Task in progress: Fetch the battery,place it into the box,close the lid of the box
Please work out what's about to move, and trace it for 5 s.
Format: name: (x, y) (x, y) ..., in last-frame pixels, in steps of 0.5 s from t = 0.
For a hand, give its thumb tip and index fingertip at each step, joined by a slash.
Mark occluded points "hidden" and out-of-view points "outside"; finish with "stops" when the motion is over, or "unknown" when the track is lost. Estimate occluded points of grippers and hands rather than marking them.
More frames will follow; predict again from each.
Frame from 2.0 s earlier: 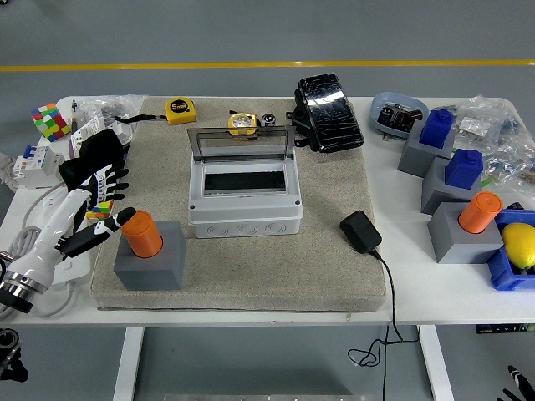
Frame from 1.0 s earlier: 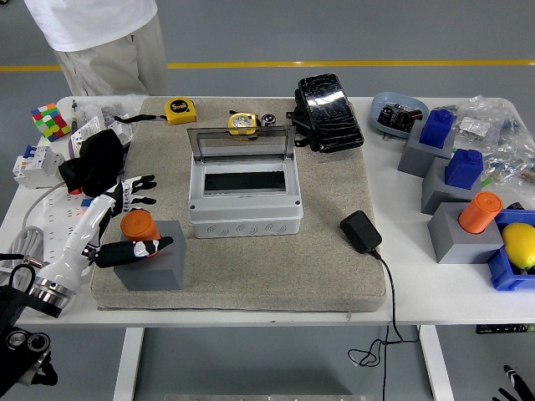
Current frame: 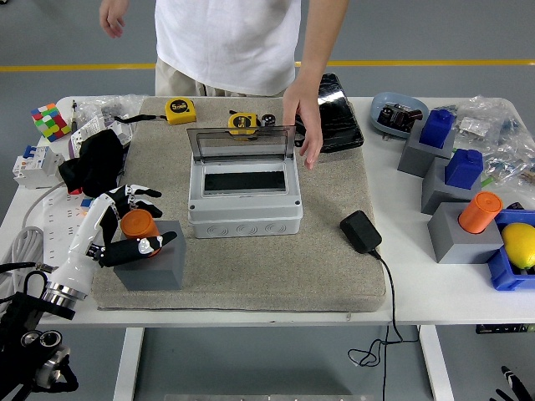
orange cylindrical battery: (142, 234) (142, 234) (140, 236) (142, 234) (152, 218) (197, 175) (243, 181) (248, 179) (253, 179) (262, 185) hidden
left robot hand: (176, 234)/(160, 195) (178, 233)/(163, 199) (182, 235)/(166, 201) (188, 229)/(169, 201) (202, 219)/(184, 190) (247, 193)/(237, 165) (280, 202)/(282, 164) (280, 197)/(282, 163) (280, 193)/(282, 161) (284, 197)/(289, 158) (291, 176)/(289, 133)
right robot hand: (503, 368)/(497, 390) (502, 367)/(495, 389) (501, 368)/(495, 392) (500, 368)/(494, 391) (498, 368)/(492, 391) (496, 369)/(491, 391) (492, 371)/(487, 393) (489, 375)/(484, 397) (488, 377)/(484, 399) stops
human hand on the left: (121, 24)/(119, 36) (142, 24)/(140, 36) (139, 23)/(138, 34) (142, 29)/(142, 40) (143, 37)/(143, 45) (144, 40)/(145, 48) (144, 43)/(145, 49) stops
human hand on the right: (288, 134)/(308, 165) (278, 149)/(300, 185) stops

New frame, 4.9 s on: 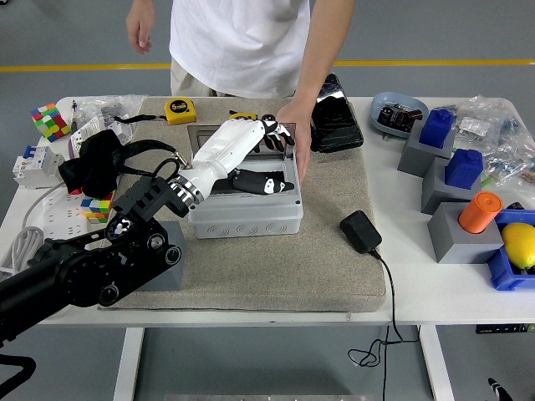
tinted transparent box lid: (242, 142) (242, 142) (242, 142) (242, 157) (239, 170) (240, 179) stops
left robot hand: (293, 186)/(293, 144) (282, 134)/(269, 92) (257, 145)/(249, 122) (239, 180)/(227, 152) (230, 188)/(221, 161) (216, 165)/(208, 138) (150, 115)/(143, 97) (78, 81)/(75, 70) (52, 79)/(51, 70) (38, 77)/(37, 69) (30, 73)/(29, 66)
right robot hand: (489, 379)/(485, 399) (490, 378)/(486, 399) (489, 378)/(485, 399) (492, 378)/(488, 399) (493, 379)/(488, 399) (494, 381)/(490, 399) (495, 381)/(491, 399) (496, 380)/(493, 399) (499, 379)/(495, 399) stops
human hand on the left: (145, 45)/(149, 51) (145, 44)/(148, 51) (142, 44)/(145, 51) (143, 45)/(146, 52) (145, 44)/(149, 52) (146, 43)/(150, 50) (131, 22)/(131, 32) outside outside outside outside
human hand on the right: (278, 148)/(301, 183) (276, 148)/(301, 182) (276, 148)/(301, 182) (273, 148)/(299, 183) (269, 152)/(296, 185) (272, 152)/(296, 187) (270, 136)/(298, 158) (173, 105)/(187, 112) outside outside outside

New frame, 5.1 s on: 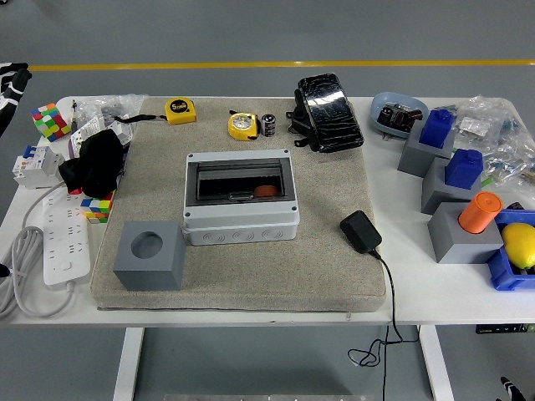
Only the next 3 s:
left robot hand: (28, 73)/(28, 65) (16, 70)/(15, 62) (14, 71)/(14, 64) (22, 79)/(25, 74) (41, 84)/(45, 80) (57, 93)/(62, 89) (59, 84)/(64, 80)
right robot hand: (502, 378)/(497, 399) (501, 375)/(496, 396) (500, 373)/(495, 393) (501, 382)/(496, 398) (501, 390)/(497, 399) (501, 392)/(497, 399) (507, 382)/(503, 399)

